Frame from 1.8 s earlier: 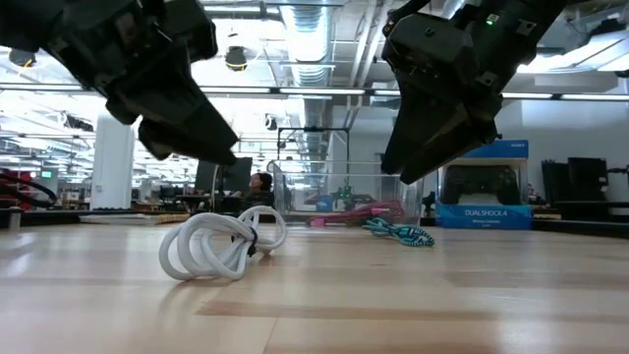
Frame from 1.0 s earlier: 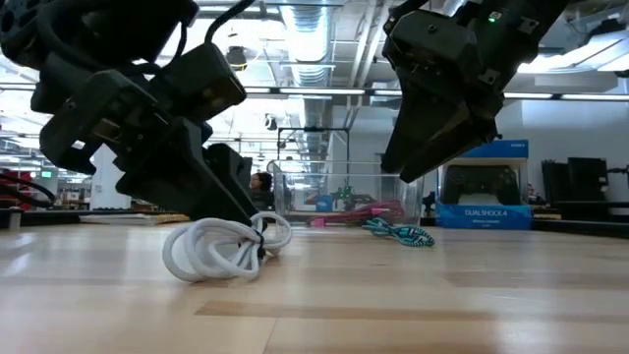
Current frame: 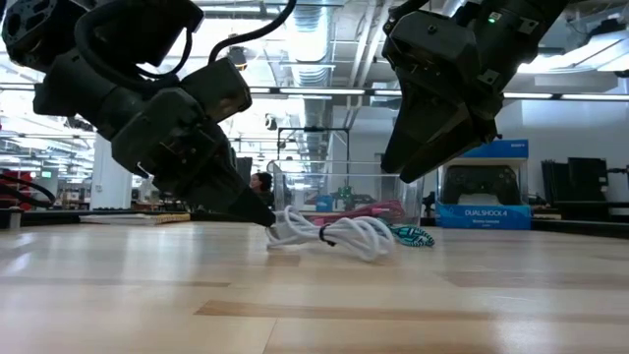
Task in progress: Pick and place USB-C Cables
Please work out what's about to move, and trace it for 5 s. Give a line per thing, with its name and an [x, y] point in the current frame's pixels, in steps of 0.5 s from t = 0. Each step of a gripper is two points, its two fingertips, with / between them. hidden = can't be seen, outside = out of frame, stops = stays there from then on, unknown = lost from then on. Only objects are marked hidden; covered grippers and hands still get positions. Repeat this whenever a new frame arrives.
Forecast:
white coiled cable: [330, 234] [331, 182] [304, 121] [288, 58] [295, 24] [310, 18] [320, 22] [324, 23] [328, 23] [331, 28] [334, 33]
robot's left gripper: [272, 223]/[272, 223] [280, 166]/[280, 166] [257, 114]/[257, 114] [244, 53]/[244, 53] [275, 20]/[275, 20] [301, 25]/[301, 25] [310, 40]/[310, 40] [311, 38]/[311, 38] [311, 38]/[311, 38] [317, 36]/[317, 36] [318, 38]/[318, 38]
robot's right gripper: [386, 169]/[406, 180] [385, 165]/[405, 178] [367, 131]/[385, 146] [353, 77]/[371, 92] [395, 5]/[409, 19] [395, 17]/[404, 35] [360, 42]/[371, 57] [346, 15]/[355, 34] [345, 12]/[353, 32] [330, 23]/[339, 42] [330, 20]/[337, 35]

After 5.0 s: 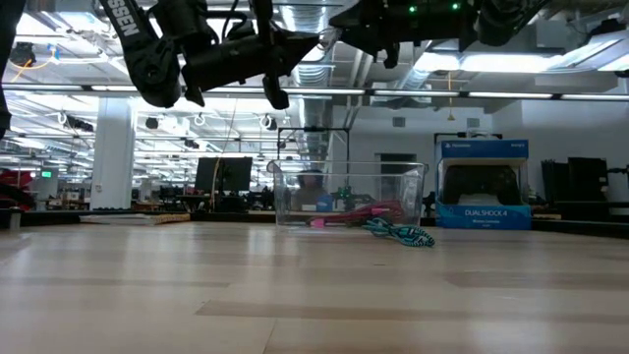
white coiled cable: [334, 33] [339, 41] [358, 51] [348, 98] [338, 146] [328, 193] [332, 195] [322, 212] [316, 215] stops
robot's left gripper: [318, 38]/[318, 38] [322, 52]/[322, 52] [322, 67]/[319, 45] [285, 44]/[283, 24] [246, 50]/[249, 34] [237, 72]/[242, 58] [236, 74]/[241, 61] [235, 77]/[240, 63] [234, 80]/[239, 67] [235, 77]/[240, 63] [248, 52]/[247, 32]
robot's right gripper: [330, 20]/[337, 35] [334, 40]/[335, 42] [350, 54]/[351, 55] [354, 122]/[355, 122] [322, 152]/[322, 153] [320, 189]/[321, 189] [329, 197]/[330, 197] [324, 199]/[329, 200] [326, 145]/[332, 149] [403, 65]/[407, 72] [487, 75]/[492, 86]

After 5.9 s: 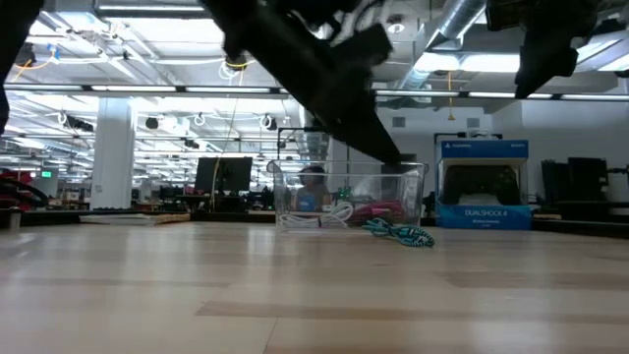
teal braided cable: [399, 232] [386, 233] [320, 235] [248, 236] [246, 236] [246, 236] [246, 236] [246, 236] [246, 236] [242, 234] [236, 211]
robot's left gripper: [391, 157]/[397, 158] [414, 218]/[419, 226] [312, 270]/[312, 272] [289, 175]/[272, 174] [267, 163]/[274, 166] [289, 161]/[303, 158] [275, 149]/[296, 148] [223, 204]/[250, 202] [245, 221]/[274, 216] [240, 251]/[267, 249] [239, 247]/[240, 247]
robot's right gripper: [517, 84]/[519, 97] [518, 84]/[520, 97] [519, 84]/[520, 97] [515, 84]/[516, 97] [514, 83]/[515, 96] [511, 83]/[513, 95] [507, 84]/[509, 96] [503, 85]/[506, 96] [501, 83]/[504, 95] stops

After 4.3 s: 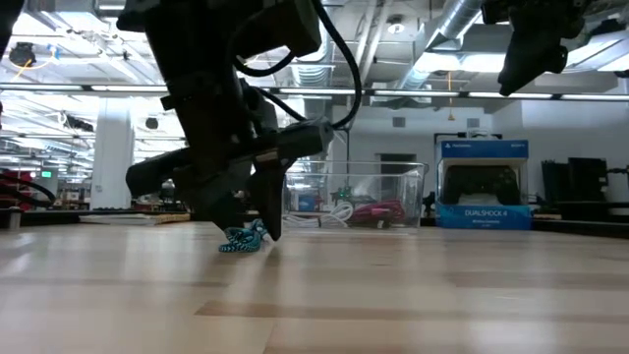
teal braided cable: [246, 236] [237, 232] [236, 179] [225, 113] [214, 48] [190, 29] [164, 32] [160, 3] [178, 10] [188, 6] [202, 11]
robot's left gripper: [242, 252]/[271, 249] [240, 246]/[242, 247] [245, 192]/[245, 192] [253, 77]/[253, 77] [235, 58]/[235, 58] [203, 12]/[203, 12] [176, 39]/[176, 39] outside [196, 16]/[196, 16] [217, 1]/[217, 1] outside
robot's right gripper: [500, 83]/[503, 94] [498, 81]/[501, 93] [497, 81]/[500, 92] [486, 74]/[489, 86] [450, 40]/[451, 54] outside/[472, 12] [503, 12]/[500, 31] outside/[477, 16] outside/[470, 2] outside outside/[506, 14]

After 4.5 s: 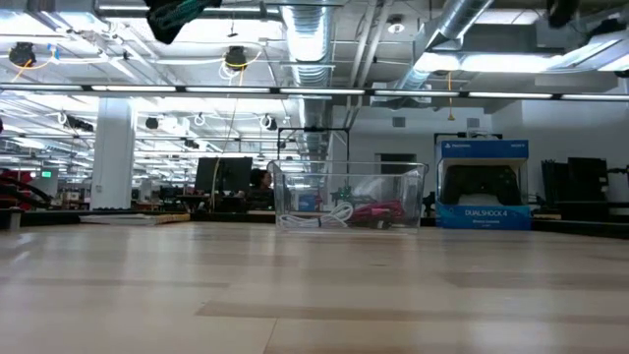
teal braided cable: [188, 6] [202, 11] [217, 15] [232, 20] [254, 17] [265, 15] [267, 14] [268, 13] [268, 10] [266, 5] [263, 2]
robot's left gripper: [217, 1]/[217, 1] outside [240, 24]/[240, 24] [243, 16]/[243, 16] [267, 18]/[267, 18] outside outside [284, 6]/[284, 6] outside outside outside
robot's right gripper: outside outside/[506, 14] outside/[498, 13] [508, 5]/[504, 24] [495, 26]/[493, 44] outside outside outside outside outside outside

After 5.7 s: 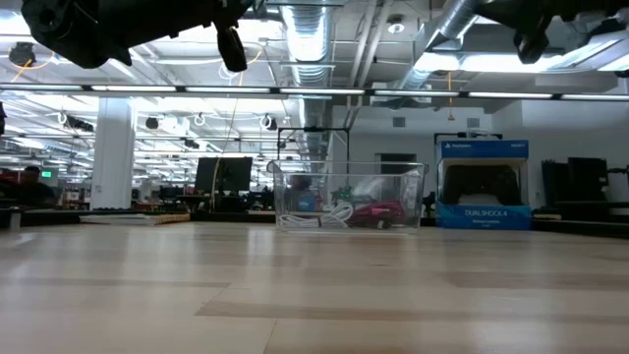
teal braided cable: [260, 1] [260, 1] [262, 2] [272, 4] [281, 6] [291, 8] [292, 10] [294, 13] [303, 25] [324, 53] [354, 106]
robot's left gripper: outside outside outside outside outside outside outside [304, 2]/[304, 2] [305, 25]/[304, 2] [301, 55]/[303, 25] [299, 61]/[300, 29]
robot's right gripper: outside/[474, 6] outside/[472, 14] outside/[472, 22] [425, 28]/[427, 49] [370, 15]/[375, 43] outside/[318, 8] outside/[302, 5] outside [299, 12]/[299, 13] [314, 45]/[314, 45] [352, 119]/[352, 119]

